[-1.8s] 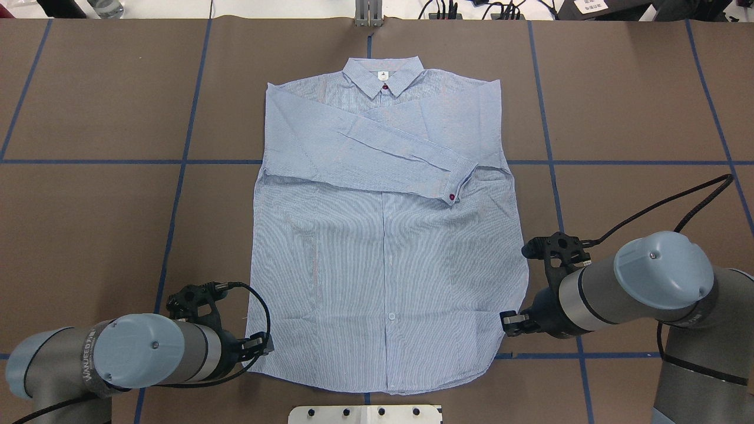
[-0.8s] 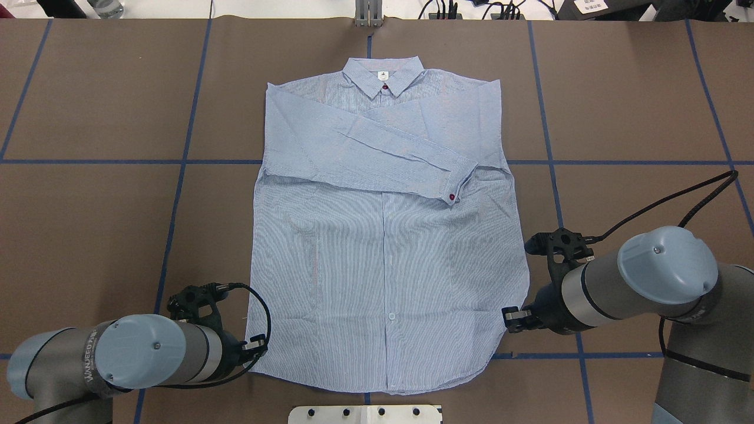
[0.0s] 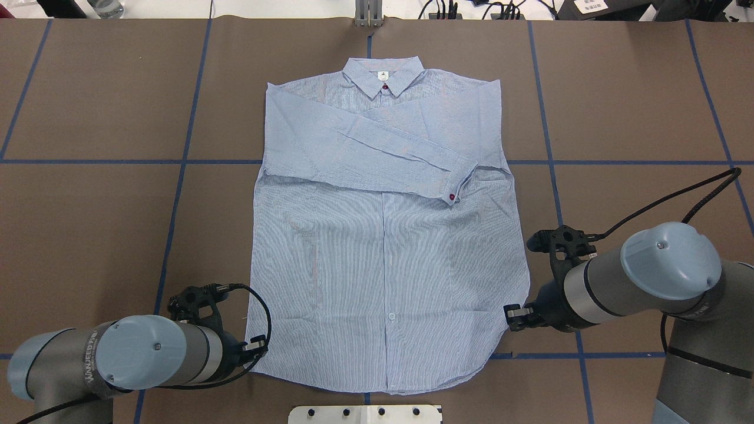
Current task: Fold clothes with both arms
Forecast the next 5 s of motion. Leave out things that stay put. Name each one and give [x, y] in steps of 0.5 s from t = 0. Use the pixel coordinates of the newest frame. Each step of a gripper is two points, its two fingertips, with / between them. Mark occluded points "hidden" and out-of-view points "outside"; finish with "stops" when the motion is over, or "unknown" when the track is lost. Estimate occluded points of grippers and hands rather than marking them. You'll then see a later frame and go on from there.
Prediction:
light blue striped shirt: [386, 232] [386, 232] [386, 232] [386, 231] [384, 226] [384, 219] [385, 214] [385, 207] [385, 199] [385, 193] [385, 191]
robot's left gripper: [242, 359]/[258, 354] [243, 360]/[258, 355] [245, 361]/[257, 357] [251, 358]/[252, 358] [255, 356]/[256, 356] [254, 328]/[255, 328] [251, 310]/[252, 309] [250, 304]/[250, 304] [243, 296]/[244, 296] stops
robot's right gripper: [512, 325]/[513, 325] [513, 323]/[513, 323] [513, 322]/[514, 322] [514, 321]/[514, 321] [525, 306]/[526, 306] [536, 290]/[537, 290] [540, 285]/[541, 285] [544, 275]/[545, 275] [549, 268]/[549, 269] [555, 264]/[555, 264] [558, 262]/[559, 262]

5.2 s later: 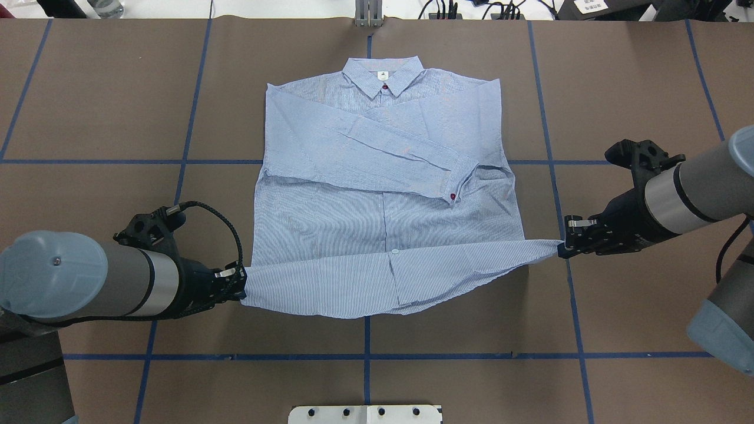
light blue striped shirt: [385, 190] [388, 169] [388, 162] [388, 153] [388, 145] [386, 141] [385, 136] stops
robot's left gripper: [241, 291]/[242, 291] [234, 237]/[235, 237] [253, 185]/[254, 185] [232, 133]/[232, 133] [247, 103]/[248, 103] [251, 93]/[252, 93] [248, 69]/[248, 68] [248, 65]/[248, 64] [250, 67]/[251, 67] [253, 72]/[253, 72] [255, 73]/[256, 73]
robot's right gripper: [560, 251]/[560, 251] [555, 208]/[556, 208] [545, 168]/[546, 168] [548, 122]/[549, 122] [535, 87]/[535, 87] [515, 69]/[516, 70] [513, 58]/[513, 58] [511, 52]/[511, 52] [513, 57]/[514, 57] [516, 65]/[516, 65] [516, 65]/[517, 65]

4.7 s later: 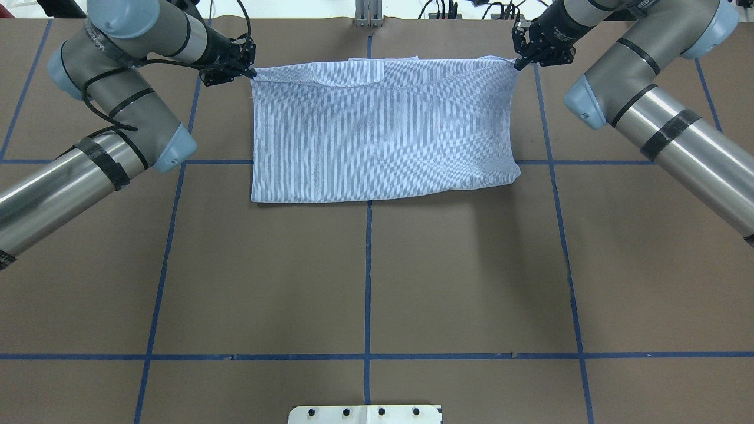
light blue striped shirt: [382, 130] [383, 132] [384, 134] [384, 134] [384, 134] [384, 134] [386, 136] [401, 147] [442, 192] [470, 250] [477, 289]
robot's left gripper: [253, 73]/[254, 73] [256, 72]/[257, 72] [253, 74]/[261, 68] [245, 74]/[265, 59] [248, 70]/[268, 54] [247, 70]/[267, 55] [246, 69]/[266, 54] [242, 71]/[260, 57] [241, 72]/[259, 58] [240, 74]/[258, 59] [238, 82]/[257, 67]
robot's right gripper: [517, 66]/[517, 66] [514, 64]/[515, 64] [500, 58]/[522, 70] [495, 75]/[532, 92] [500, 138]/[537, 153] [491, 169]/[528, 180] [501, 179]/[517, 184] [527, 207]/[528, 207] [559, 275]/[560, 276] [561, 377]/[562, 377] outside

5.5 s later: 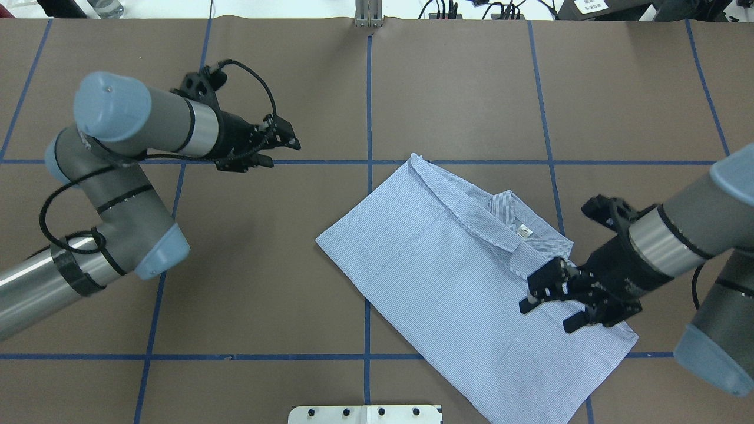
light blue striped shirt: [478, 292] [478, 292] [478, 292] [478, 292] [478, 292] [478, 292] [478, 292] [475, 290] [438, 266] [405, 234] [397, 213]
robot's left gripper: [273, 158]/[297, 143] [305, 223]/[334, 208] [308, 233]/[337, 220] [312, 237]/[339, 224] [316, 236]/[339, 225] [316, 236]/[339, 226] [323, 236]/[339, 229] [329, 231]/[330, 230] [305, 173]/[306, 173] [314, 107]/[315, 107] [332, 78]/[333, 77]
robot's right gripper: [524, 322]/[559, 336] [507, 215]/[549, 239] [506, 199]/[547, 224] [508, 195]/[549, 221] [511, 193]/[551, 220] [513, 194]/[553, 220] [514, 194]/[554, 220] [519, 186]/[559, 213] [529, 165]/[568, 195] [530, 161]/[569, 191] [530, 158]/[569, 188]

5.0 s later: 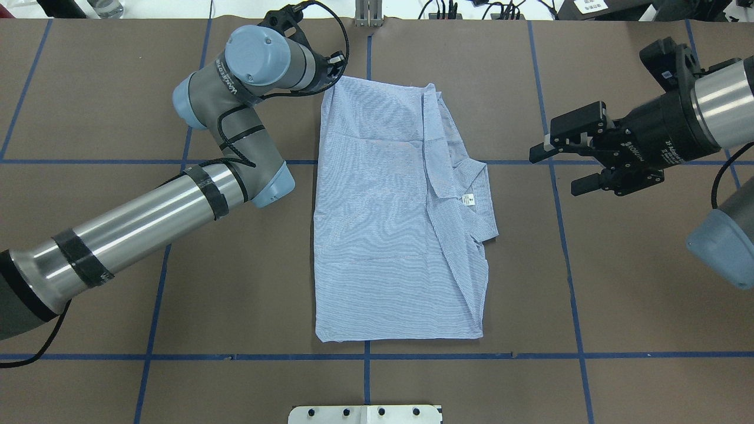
robot's left gripper: [332, 78]/[333, 78] [330, 74]/[344, 66] [302, 81]/[336, 61] [278, 103]/[313, 86] [273, 109]/[307, 92] [275, 111]/[309, 95] [275, 113]/[309, 96] [275, 112]/[309, 95] [276, 113]/[311, 96] stops
robot's right gripper: [530, 159]/[569, 188] [522, 160]/[561, 187] [490, 186]/[530, 205] [440, 202]/[486, 206] [425, 210]/[468, 202] [423, 211]/[465, 199] [429, 212]/[469, 199] [428, 213]/[467, 199] [431, 214]/[470, 200] [440, 205]/[479, 190] [470, 195]/[510, 179]

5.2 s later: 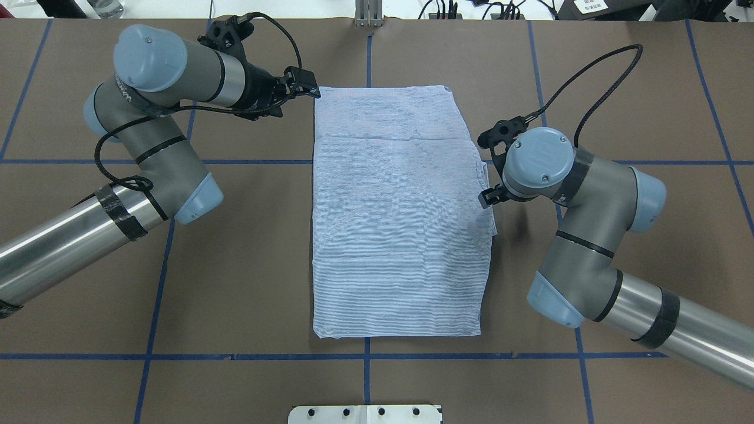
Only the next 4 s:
robot's left gripper: [283, 111]/[318, 94] [287, 109]/[322, 91] [292, 135]/[328, 118] [297, 221]/[335, 202] [301, 292]/[341, 273] [300, 315]/[339, 299] [305, 328]/[342, 313] [313, 330]/[345, 318] [329, 324]/[334, 322]
robot's right gripper: [494, 199]/[534, 181] [494, 197]/[535, 180] [482, 209]/[527, 197] [474, 220]/[521, 219] [464, 231]/[511, 230] stops

